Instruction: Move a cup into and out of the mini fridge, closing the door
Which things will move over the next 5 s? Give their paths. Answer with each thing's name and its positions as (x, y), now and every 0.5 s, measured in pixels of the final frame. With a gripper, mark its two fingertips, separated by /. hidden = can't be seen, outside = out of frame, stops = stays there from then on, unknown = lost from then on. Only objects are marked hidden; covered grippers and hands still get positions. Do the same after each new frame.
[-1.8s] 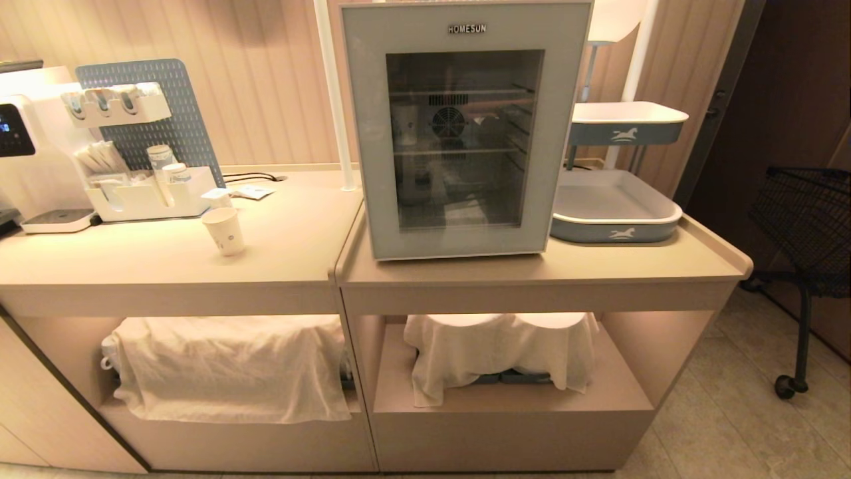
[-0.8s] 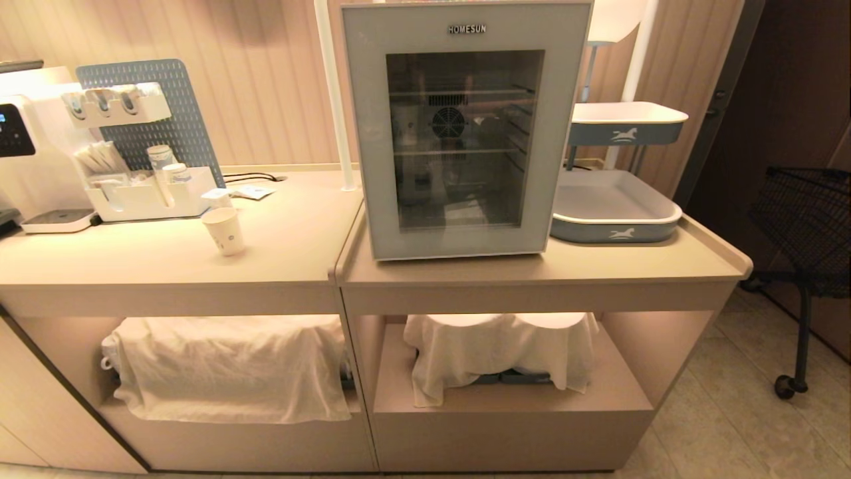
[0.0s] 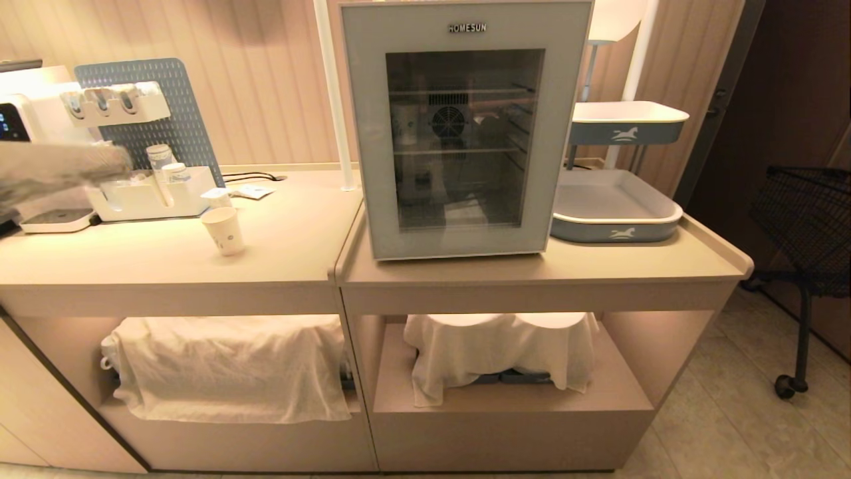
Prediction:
robot's left gripper: (130, 148)/(131, 146) (220, 153)/(221, 151) (265, 148)/(266, 146) (324, 167)/(325, 166) (336, 178)/(337, 177) (335, 192)/(352, 181) (338, 162)/(366, 145) (343, 153)/(374, 135) (357, 145)/(391, 129) (361, 141)/(399, 124) (371, 145)/(410, 126)

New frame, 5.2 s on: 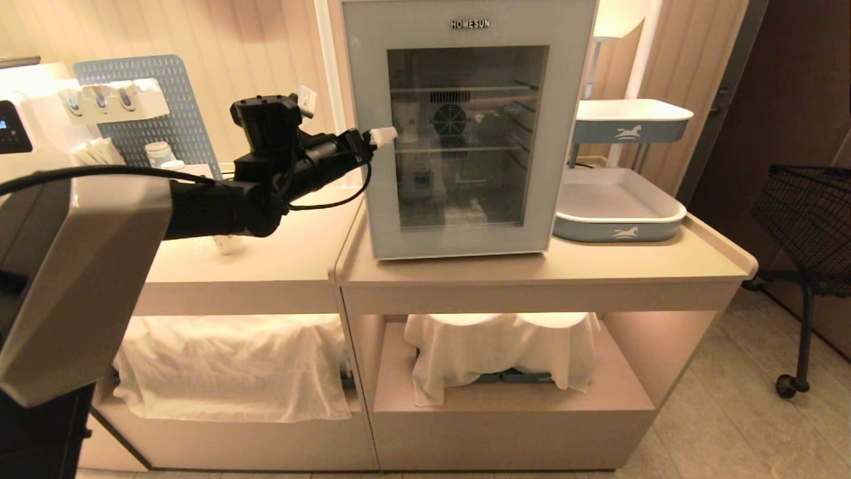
glass mini fridge door: (467, 128) (469, 130) (470, 133) (473, 140) (476, 144) (476, 144) (476, 144) (476, 144) (476, 144) (479, 145) (488, 150)
robot's left gripper: (374, 146)/(414, 127) (373, 150)/(414, 131) (370, 158)/(414, 138) (365, 167)/(413, 144) (341, 182)/(387, 161) (263, 223)/(266, 223) (273, 153)/(275, 153) (322, 135)/(324, 134) (344, 148)/(346, 147) (357, 148)/(359, 147) (366, 145)/(368, 144)

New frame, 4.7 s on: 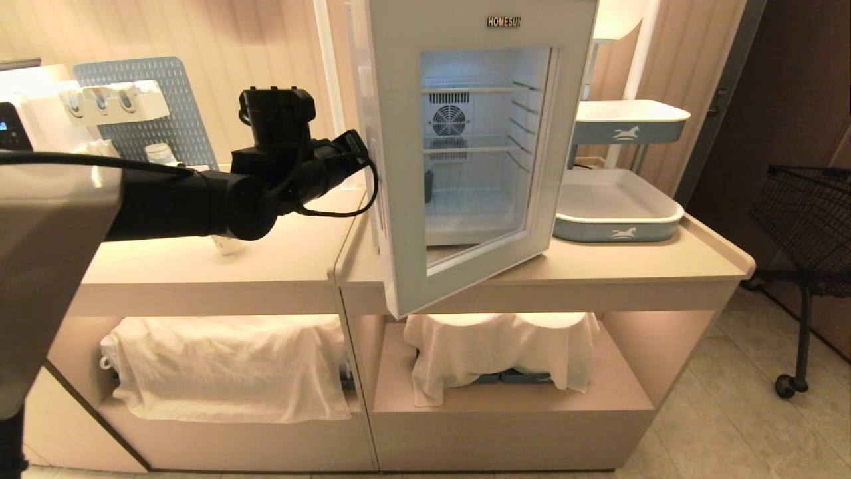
glass mini fridge door: (480, 145) (494, 154) (508, 162) (525, 170) (589, 173) (653, 175) (693, 167) (694, 144) (683, 137) stops
robot's left gripper: (361, 147)/(363, 145) (374, 141)/(376, 139) (409, 133)/(411, 132) (463, 126)/(465, 125) (547, 133)/(550, 131) (716, 166)/(722, 164) (601, 196)/(605, 196) (415, 182)/(418, 182) (252, 213)/(255, 212) (114, 390)/(117, 391) outside

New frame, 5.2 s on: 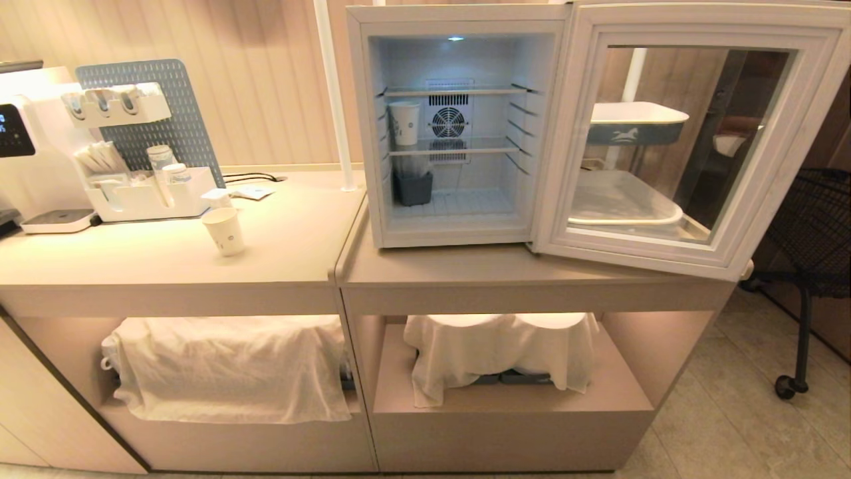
glass mini fridge door: (682, 138) (683, 139) (683, 140) (693, 140) (706, 138) (746, 138) (790, 137) (812, 139) (834, 140) (843, 149) (843, 162)
white paper cup with blue print: (225, 232) (225, 232) (225, 232) (233, 232) (245, 232) (286, 233) (327, 232) (369, 230) (411, 229) (438, 228) (455, 227)

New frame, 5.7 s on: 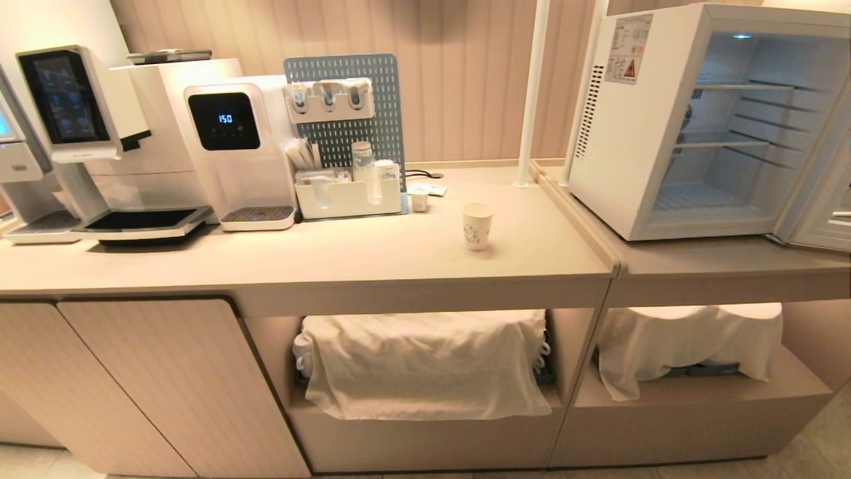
glass mini fridge door: (843, 180) (844, 214) (846, 228) hidden hidden hidden hidden hidden hidden hidden hidden
white paper cup with blue print: (477, 226) (522, 226) (549, 225) (560, 236) (571, 247) stops
robot's right gripper: outside outside outside outside outside outside outside (818, 256)/(819, 257) (654, 280)/(655, 281) (604, 270)/(605, 271) (588, 269)/(589, 269)

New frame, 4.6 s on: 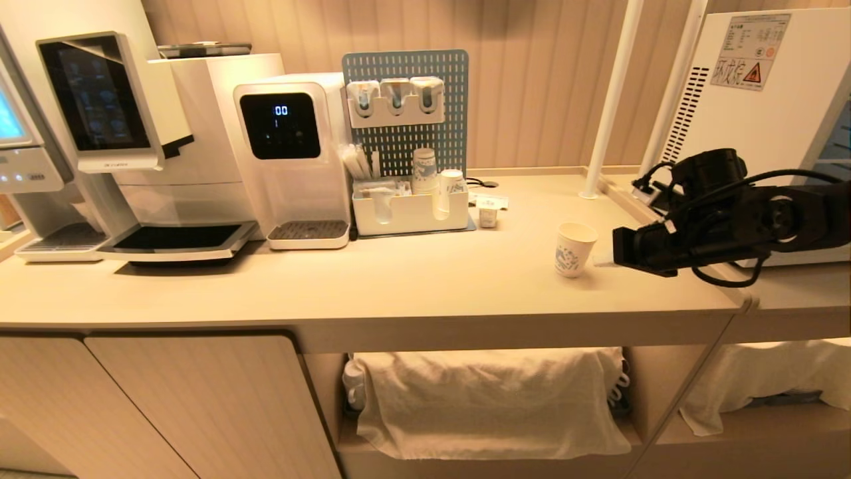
robot's right gripper: (599, 267)/(600, 268) (590, 270)/(591, 270) (595, 276)/(596, 276) (586, 266)/(588, 266) (569, 273)/(588, 270) (557, 274)/(594, 269) (549, 258)/(592, 253) (557, 247)/(602, 244) (561, 245)/(606, 243) (572, 251)/(595, 250) (577, 257)/(600, 255)

